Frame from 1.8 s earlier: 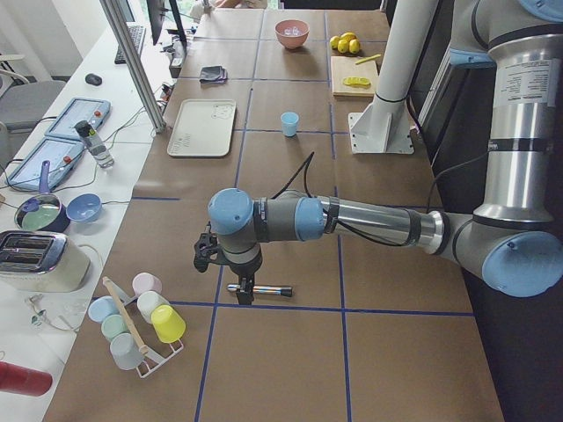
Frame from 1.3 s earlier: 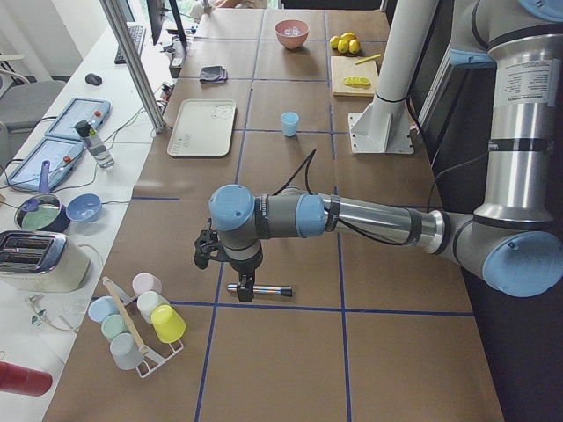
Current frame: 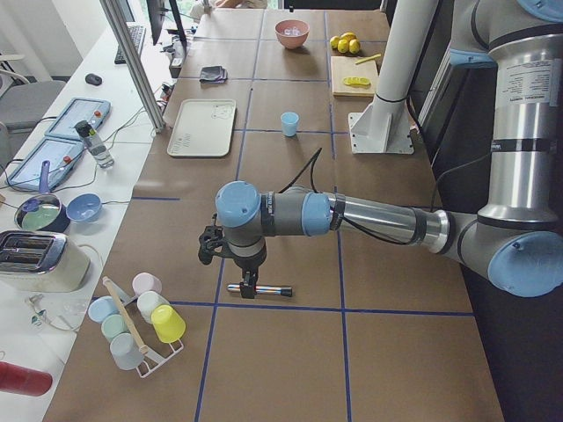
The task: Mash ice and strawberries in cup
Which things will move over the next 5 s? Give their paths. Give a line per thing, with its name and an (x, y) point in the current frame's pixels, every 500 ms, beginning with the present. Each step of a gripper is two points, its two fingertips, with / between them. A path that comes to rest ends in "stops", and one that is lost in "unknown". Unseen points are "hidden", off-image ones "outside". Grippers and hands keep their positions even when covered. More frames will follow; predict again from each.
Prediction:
clear ice cube: (295, 33) (295, 33) (295, 33) (295, 33) (295, 33) (295, 33) (294, 32) (288, 37) (283, 45) (285, 67) (287, 89)
robot's right gripper: (291, 17)/(295, 11) (293, 28)/(298, 22) (295, 35)/(300, 29) (295, 37)/(299, 31) (295, 38)/(298, 34) (294, 38)/(297, 34) (293, 37)/(295, 34) (289, 33)/(290, 31) (281, 51)/(283, 50) (283, 80)/(285, 79) (286, 105)/(288, 104)

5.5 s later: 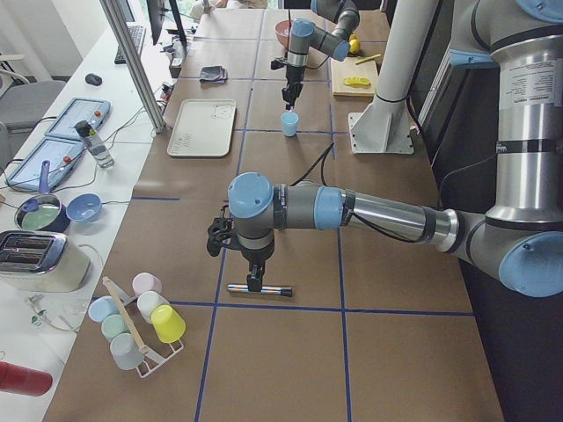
robot's right gripper: (287, 112)/(290, 111) (285, 114)/(291, 110) (282, 87)/(289, 83) (285, 48)/(288, 44) (288, 29)/(289, 23) (288, 30)/(289, 22) (285, 34)/(286, 26) (285, 36)/(286, 28) (286, 37)/(286, 29) stops

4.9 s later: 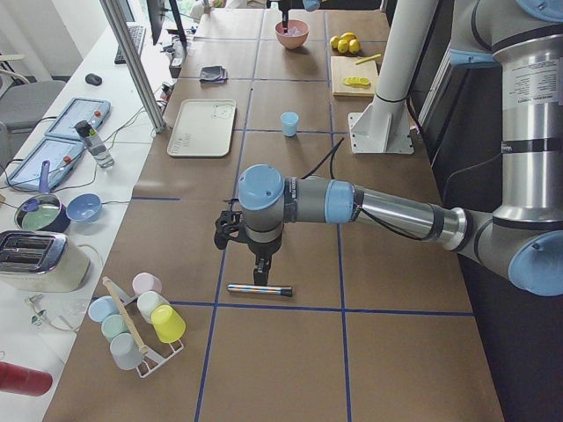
clear ice cube: (286, 33) (283, 44) (280, 55) (277, 64) hidden hidden hidden hidden hidden hidden hidden
robot's right gripper: (284, 34)/(284, 32) (277, 29)/(278, 28) (271, 41)/(273, 40) (276, 73)/(279, 73) (286, 102)/(288, 101) (286, 110)/(289, 109) (283, 109)/(290, 107) (279, 82)/(290, 79) (286, 58)/(292, 51) (287, 38)/(292, 31) (289, 31)/(294, 25)

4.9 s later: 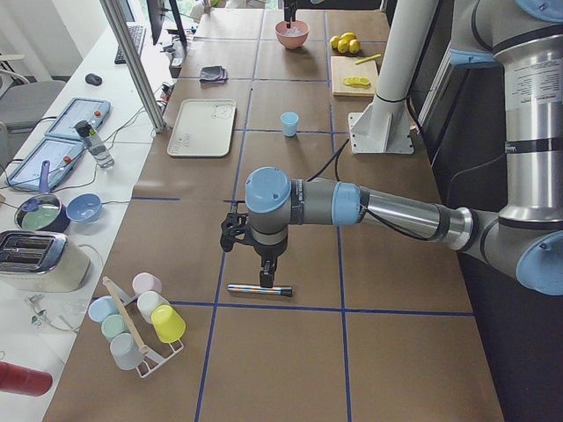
clear ice cube: (291, 31) (291, 31) (291, 31) (291, 31) (287, 30) (283, 29) (280, 42) (278, 76) (280, 96) (282, 111) hidden
robot's right gripper: (289, 31)/(293, 24) (290, 33)/(294, 27) (290, 34)/(295, 27) (290, 34)/(295, 28) (292, 34)/(294, 31) (286, 31)/(288, 29) (274, 45)/(277, 44) (274, 81)/(278, 81) (276, 110)/(280, 110) (279, 114)/(283, 113) (280, 114)/(286, 113)

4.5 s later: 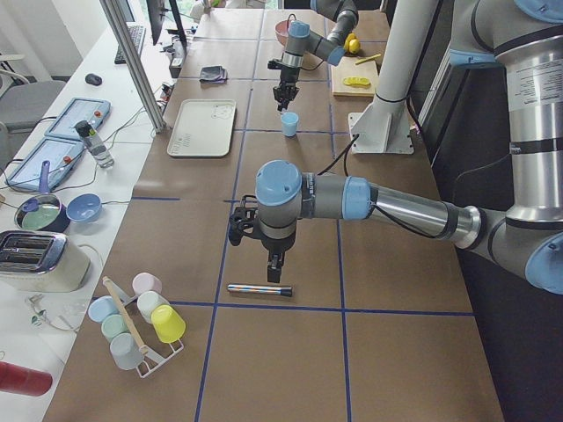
robot's left gripper: (275, 278)/(281, 247) (275, 278)/(281, 247) (275, 278)/(281, 247) (275, 278)/(280, 247) (273, 277)/(279, 246) (270, 275)/(276, 244) (265, 266)/(273, 237) (263, 234)/(271, 210) (273, 223)/(282, 203) (272, 234)/(279, 214) (273, 234)/(280, 214)
robot's right gripper: (279, 114)/(283, 113) (280, 114)/(286, 113) (280, 112)/(290, 111) (281, 86)/(293, 82) (276, 43)/(285, 39) (281, 21)/(286, 15) (288, 9)/(289, 3) stops

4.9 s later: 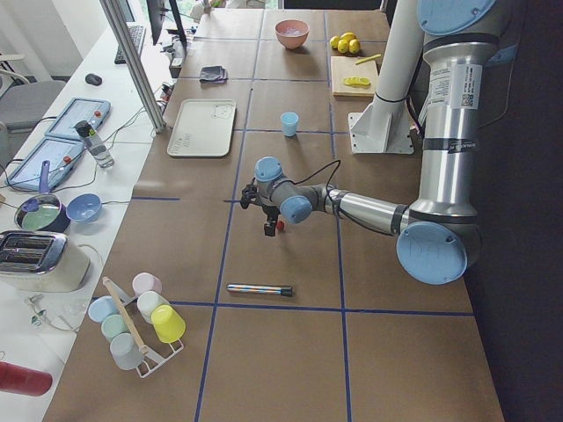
robot's left gripper: (273, 235)/(279, 214) (275, 233)/(282, 214) (276, 234)/(283, 215) (278, 232)/(283, 219) (274, 213)/(276, 206) (280, 147)/(280, 141) (290, 119)/(290, 113) (293, 118)/(293, 112) (291, 122)/(291, 107) (286, 135)/(286, 118) (270, 182)/(274, 165)

